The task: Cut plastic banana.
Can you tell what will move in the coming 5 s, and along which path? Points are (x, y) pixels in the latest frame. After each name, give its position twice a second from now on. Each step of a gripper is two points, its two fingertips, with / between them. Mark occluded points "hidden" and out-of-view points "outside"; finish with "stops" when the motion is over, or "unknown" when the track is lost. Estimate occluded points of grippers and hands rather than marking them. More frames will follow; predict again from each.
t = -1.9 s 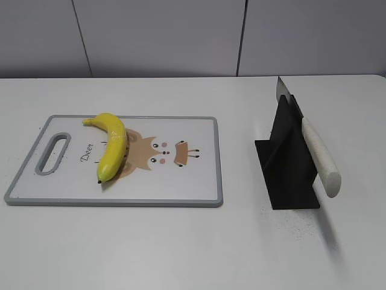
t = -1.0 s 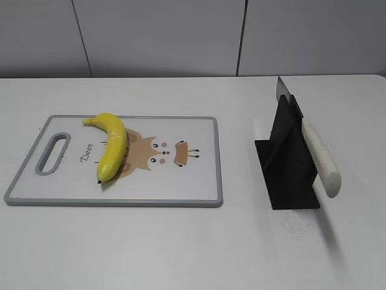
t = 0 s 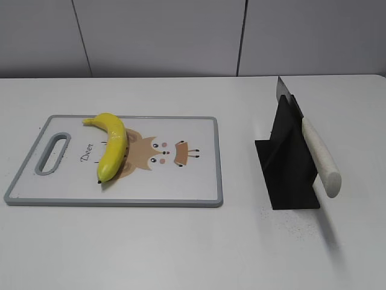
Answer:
white-handled knife: (306, 129) (306, 129) (306, 129) (306, 129) (306, 129) (306, 129) (306, 129) (306, 129) (306, 129) (306, 128) (307, 120)
robot's right gripper: outside outside outside outside (380, 116)/outside (308, 145)/(346, 142) (303, 170)/(334, 169) (302, 175)/(328, 176) (302, 178)/(323, 179) (309, 179)/(323, 180) (312, 162)/(326, 163)

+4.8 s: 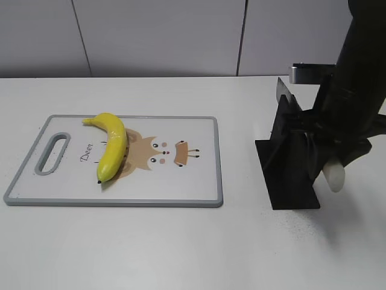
white-handled knife: (308, 127) (306, 106) (304, 66) (287, 46) (245, 54) (222, 63) (200, 72) (177, 81) (157, 87) (152, 82) (150, 83)
robot's left gripper: outside outside outside outside outside outside outside (42, 10)/(44, 49) (89, 57)/(88, 89) (98, 73)/(97, 87) (100, 83)/(100, 84)
robot's right gripper: (313, 174)/(327, 174) (312, 149)/(326, 149) (316, 105)/(329, 104) (317, 86)/(327, 81) (313, 79)/(316, 69) (296, 80)/(293, 69) (260, 81)/(259, 72) (243, 106)/(242, 98) (219, 109)/(218, 102) (213, 104)/(212, 97) (206, 96)/(207, 88)

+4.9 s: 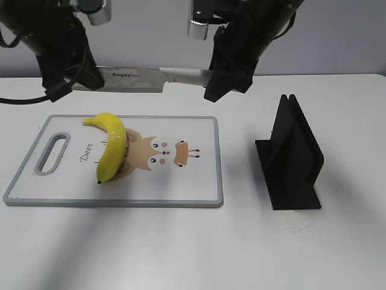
white-handled knife: (151, 80) (144, 101) (143, 115) (142, 120) stops
robot's left gripper: (99, 82)/(99, 83) (97, 110)/(97, 110) (101, 128)/(101, 129) (103, 131)/(103, 132) (103, 132)/(103, 133) (105, 135)/(105, 136) stops
robot's right gripper: (208, 97)/(208, 89) (195, 108)/(197, 100) (194, 125)/(197, 117) (195, 126)/(198, 118) (195, 127)/(198, 120) (196, 130)/(199, 123) stops

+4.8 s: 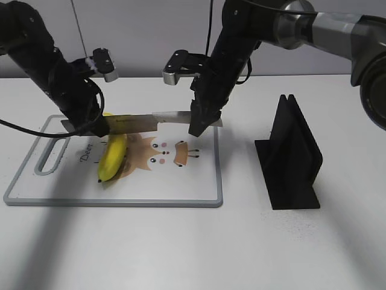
white-handled knife: (142, 123) (142, 122) (141, 120) (143, 98) (144, 76) (155, 61) (189, 48) (230, 34) (264, 41) (286, 70) (314, 91)
robot's left gripper: (103, 136)/(103, 138) (102, 136)/(103, 138) (100, 131)/(101, 133) (91, 104)/(91, 105) (81, 64)/(85, 92) (61, 15)/(71, 50) outside outside outside stops
robot's right gripper: (195, 134)/(198, 126) (194, 133)/(197, 125) (195, 128)/(197, 120) (195, 100)/(197, 92) (198, 85)/(199, 77) (209, 86)/(211, 79) (231, 59)/(237, 53) (261, 44)/(271, 39) (297, 75)/(309, 72) (314, 111)/(327, 109) (333, 134)/(347, 132)

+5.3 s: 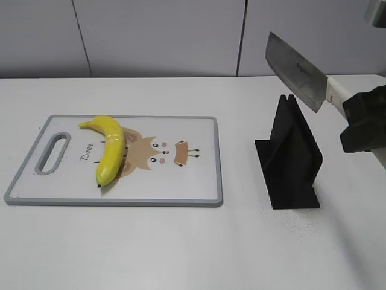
white-handled knife: (332, 97) (348, 94) (330, 105) (324, 106) (323, 106) (317, 115) (310, 124) (307, 129) stops
robot's right gripper: (350, 140)/(365, 139) (362, 134)/(378, 134) (342, 140)/(356, 139) (330, 143)/(344, 142) (332, 142)/(346, 141) (324, 154)/(338, 153) (314, 158)/(327, 158) (296, 159)/(333, 159) (308, 155)/(354, 153) (381, 100)/outside outside

